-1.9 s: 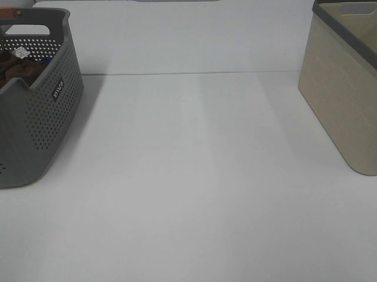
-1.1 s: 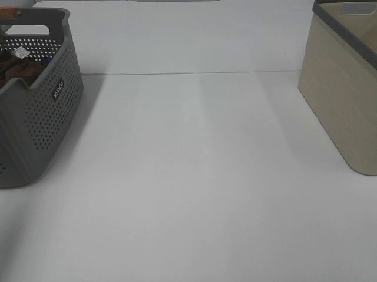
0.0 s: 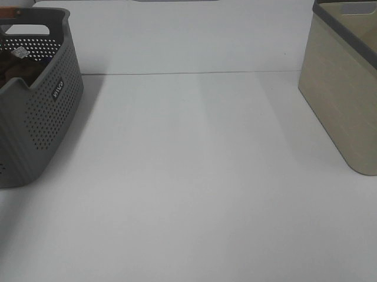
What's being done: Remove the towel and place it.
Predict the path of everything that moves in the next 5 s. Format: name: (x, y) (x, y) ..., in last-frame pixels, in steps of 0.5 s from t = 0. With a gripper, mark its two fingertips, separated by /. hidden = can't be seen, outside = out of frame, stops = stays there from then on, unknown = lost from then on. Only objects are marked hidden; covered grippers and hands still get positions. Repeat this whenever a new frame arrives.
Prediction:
brown towel: (18, 69) (18, 69) (18, 69) (18, 56) (26, 41) (79, 50) (121, 59) (129, 60) (132, 56) (134, 51) (137, 47)
left gripper: outside (0, 51)/(14, 47) (5, 58)/(11, 57) outside outside outside outside outside outside outside outside
right gripper: outside outside outside outside outside outside (328, 134)/(329, 114) (288, 96)/(290, 78) (222, 108)/(222, 94) (199, 102)/(199, 90) (198, 93)/(199, 81)

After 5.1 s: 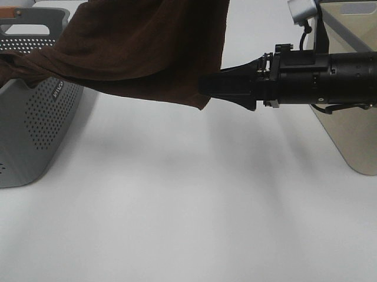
brown towel: (138, 46) (143, 49) (148, 52) (158, 63) (203, 40) (223, 34) (205, 58) (201, 50) (196, 42) (196, 43) (199, 51)
right gripper: (199, 91)/(199, 79) (205, 88)/(205, 78) (211, 86)/(211, 78) (249, 75)/(246, 69) outside outside outside outside outside outside outside

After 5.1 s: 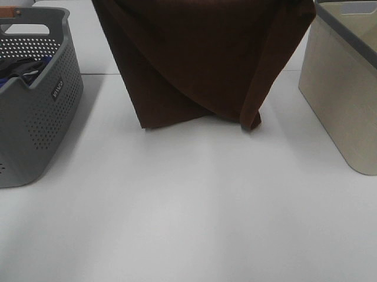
brown towel: (200, 53) (195, 103) (190, 162) (192, 195) (195, 202) stops
left gripper: outside (64, 79)/(70, 77) (43, 191)/(50, 187) (37, 266)/(45, 264) (29, 281)/(46, 281) (27, 257)/(62, 256) (53, 185)/(88, 184) (80, 117)/(123, 121) (91, 90)/(127, 90) (105, 104)/(137, 105) (110, 108)/(140, 110)
right gripper: outside (300, 91)/(305, 96) (330, 186)/(334, 192) (356, 240)/(361, 246) outside (349, 238)/(376, 260) (321, 177)/(366, 186) (281, 79)/(325, 85) (247, 63)/(274, 68) (244, 93)/(266, 94) (242, 110)/(260, 110)

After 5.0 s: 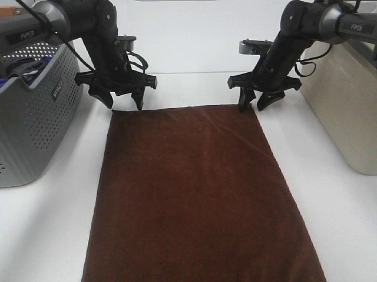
brown towel: (196, 203) (196, 203) (196, 203) (195, 202) (193, 202) (182, 200) (182, 200) (182, 199) (192, 189) (199, 176) (201, 173)
left gripper: (110, 108)/(140, 110) (105, 106)/(135, 109) (105, 106)/(134, 108) (110, 116)/(132, 115) (121, 113)/(125, 113) (121, 97)/(124, 97) (121, 98)/(124, 98) (125, 99)/(129, 99) (129, 85)/(133, 84) (134, 61)/(138, 60) (140, 61)/(144, 60)
right gripper: (242, 110)/(260, 110) (249, 112)/(252, 112) (251, 106)/(254, 107) (250, 102)/(254, 103) (250, 101)/(253, 102) (246, 98)/(251, 98) (228, 104)/(246, 104) (233, 107)/(237, 108) (243, 78)/(247, 79) (248, 46)/(251, 47) (249, 53)/(253, 53)

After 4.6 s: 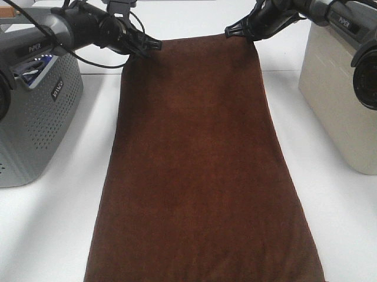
left gripper: (134, 57)/(138, 56) (141, 62)/(146, 61) (141, 65)/(155, 60) (140, 64)/(154, 60) (140, 68)/(151, 65) outside outside outside outside outside outside
right gripper: (248, 40)/(252, 41) (249, 56)/(253, 56) (247, 63)/(264, 61) (245, 52)/(277, 50) (244, 56)/(277, 56) outside outside outside (336, 46)/(376, 35) outside outside

